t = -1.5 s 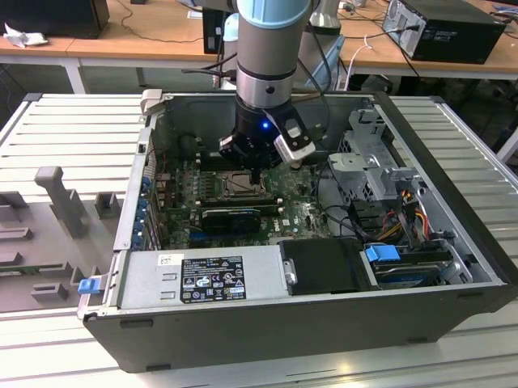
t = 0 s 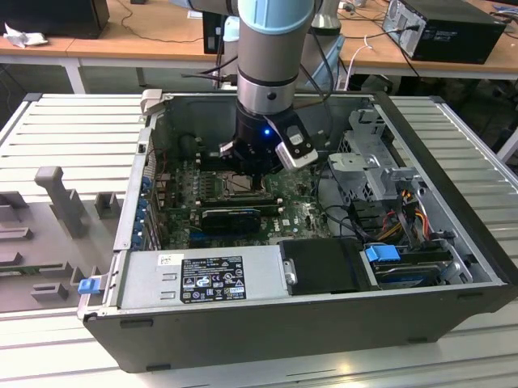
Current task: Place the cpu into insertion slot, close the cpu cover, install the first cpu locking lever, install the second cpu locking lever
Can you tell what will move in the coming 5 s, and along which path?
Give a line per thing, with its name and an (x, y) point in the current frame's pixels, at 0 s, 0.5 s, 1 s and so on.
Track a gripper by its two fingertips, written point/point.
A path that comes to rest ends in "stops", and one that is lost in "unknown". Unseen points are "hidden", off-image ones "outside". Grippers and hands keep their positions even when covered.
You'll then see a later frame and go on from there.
gripper: (257, 197)/(256, 197) (251, 197)/(251, 197) (246, 198)/(245, 198) (241, 200)/(241, 200) (239, 201)/(239, 201) (234, 202)/(233, 202) (230, 203)/(229, 203) (227, 206)/(227, 206) (225, 208)/(225, 208) stops

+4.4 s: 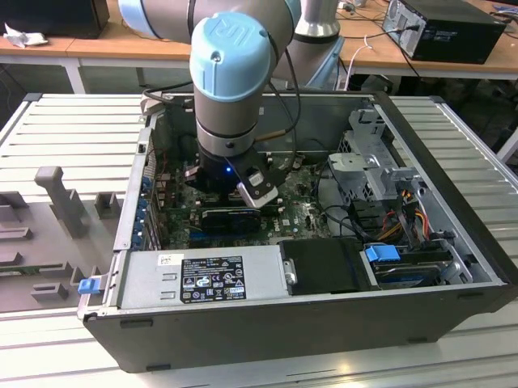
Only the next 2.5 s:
gripper: (225, 209)/(224, 209) (224, 208)/(224, 208) (223, 207)/(223, 207) (221, 206)/(220, 206) (219, 200)/(219, 200) (219, 195)/(219, 195)

